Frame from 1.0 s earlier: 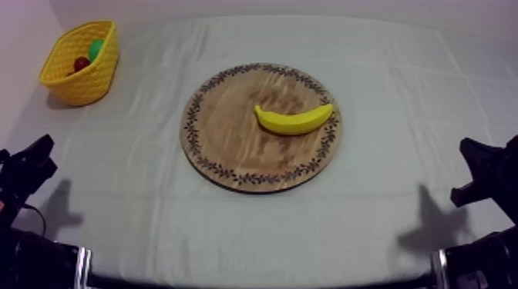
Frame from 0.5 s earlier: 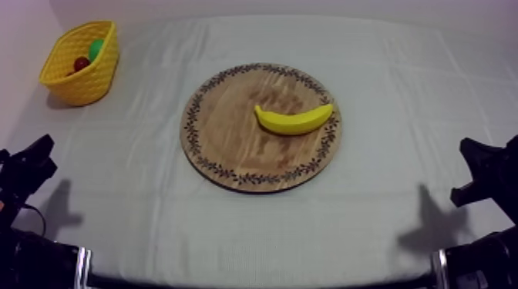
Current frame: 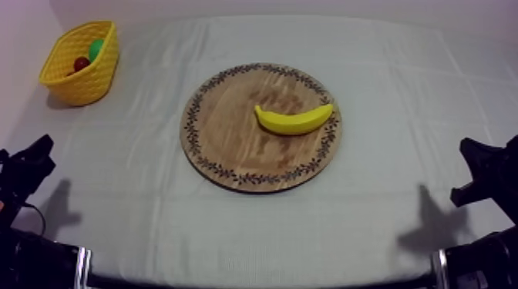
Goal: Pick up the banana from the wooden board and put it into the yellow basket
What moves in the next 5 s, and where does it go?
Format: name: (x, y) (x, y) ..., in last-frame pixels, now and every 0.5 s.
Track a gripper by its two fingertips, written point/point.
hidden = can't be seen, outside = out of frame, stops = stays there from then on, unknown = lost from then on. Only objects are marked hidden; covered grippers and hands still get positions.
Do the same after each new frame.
yellow banana: (294, 121) (294, 121) (294, 121) (294, 121) (294, 121) (294, 121) (294, 121) (294, 121) (294, 121) (294, 124) (284, 106)
robot's left gripper: (49, 141)/(49, 141) (43, 123)/(43, 123) (47, 44)/(47, 44) outside (238, 43)/(238, 43) (264, 57)/(272, 72) (266, 68)/(290, 113) (272, 84)/(293, 127) (284, 96)/(301, 136) (281, 110)/(291, 132) (281, 104)/(287, 117)

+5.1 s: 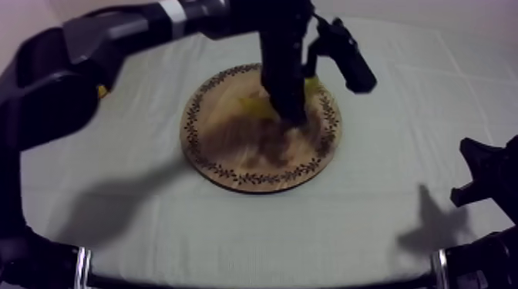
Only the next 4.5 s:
yellow banana: (282, 102) (180, 52) (91, 35) (57, 39) (67, 56) stops
robot's left gripper: (273, 93)/(280, 107) (177, 51)/(188, 61) (90, 35)/(101, 41) (55, 36)/(66, 39) (42, 33)/(72, 39) (24, 26)/(57, 28) (4, 31)/(21, 27) (6, 64)/(9, 63) (35, 114)/(35, 114) (53, 148)/(53, 148)

